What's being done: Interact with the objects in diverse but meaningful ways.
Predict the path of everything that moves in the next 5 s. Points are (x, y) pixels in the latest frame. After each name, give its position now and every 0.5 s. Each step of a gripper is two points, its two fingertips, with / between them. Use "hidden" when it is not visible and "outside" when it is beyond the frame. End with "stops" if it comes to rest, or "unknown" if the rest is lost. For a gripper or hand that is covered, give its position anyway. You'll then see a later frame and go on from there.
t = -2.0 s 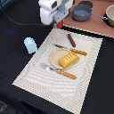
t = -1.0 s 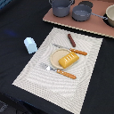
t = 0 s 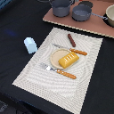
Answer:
red tomato: (76, 0) (80, 4) (83, 8) (86, 11) (85, 12) (85, 12) (84, 11) hidden hidden hidden hidden
gripper: outside (84, 4)/outside (87, 8)/(90, 2) (86, 9)/(90, 2) (90, 1)/outside outside (90, 3)/outside (84, 17)/(97, 12) (78, 24)/(93, 21) (74, 27)/(90, 27) (72, 32)/(86, 32)

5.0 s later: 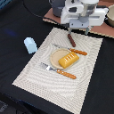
brown sausage: (72, 40) (72, 40) (72, 40) (72, 40) (74, 40) (75, 39) (82, 32) (89, 12) (91, 0) (90, 0) (86, 2)
gripper: (72, 32)/(86, 32) (69, 36)/(83, 36) (67, 37)/(80, 38) (67, 37)/(80, 37) (73, 38)/(77, 38) (74, 37)/(77, 37) (82, 28)/(85, 28) (88, 8)/(91, 8) outside outside (84, 1)/outside

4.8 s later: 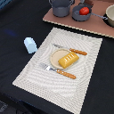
brown sausage: (87, 1) (85, 4) (83, 8) (81, 12) (80, 14) stops
gripper: outside (82, 4)/(84, 2) (80, 7)/(82, 6) (78, 8)/(84, 4) outside outside outside (74, 6)/(87, 1) (70, 16)/(84, 10) (64, 23)/(78, 17) (55, 24)/(69, 19)

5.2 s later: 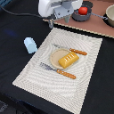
gripper: (53, 24)/(66, 20) (45, 28)/(59, 24) (38, 33)/(52, 29) (37, 29)/(48, 22) (43, 27)/(43, 17) (47, 30)/(38, 20) (43, 38)/(33, 28) (40, 42)/(30, 32) (37, 43)/(29, 33) (36, 45)/(29, 34) (35, 47)/(29, 36)

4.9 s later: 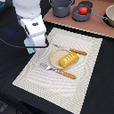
light blue milk carton: (31, 45) (31, 45) (31, 45) (31, 45) (31, 45) (31, 45) (31, 45) (31, 45) (33, 44) (43, 31) (56, 18)
gripper: (35, 47)/(29, 36) (36, 47)/(29, 36) (34, 43)/(28, 33) (30, 39)/(25, 28) (31, 41)/(26, 30) (33, 45)/(28, 35) (33, 49)/(28, 39) (32, 48)/(29, 41) (35, 46)/(32, 40) (45, 34)/(41, 28) (59, 19)/(53, 14)

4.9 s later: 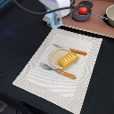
light blue milk carton: (54, 19) (64, 15) (71, 19) (74, 27) (74, 31) (73, 34) (73, 37) stops
gripper: (56, 21)/(51, 17) (68, 15)/(61, 11) (75, 19)/(68, 15) (78, 30)/(72, 25) (77, 36)/(71, 31) (76, 39)/(69, 31) (80, 32)/(71, 24) (83, 24)/(73, 16) (83, 33)/(74, 23) (82, 48)/(74, 36) (78, 57)/(71, 44)

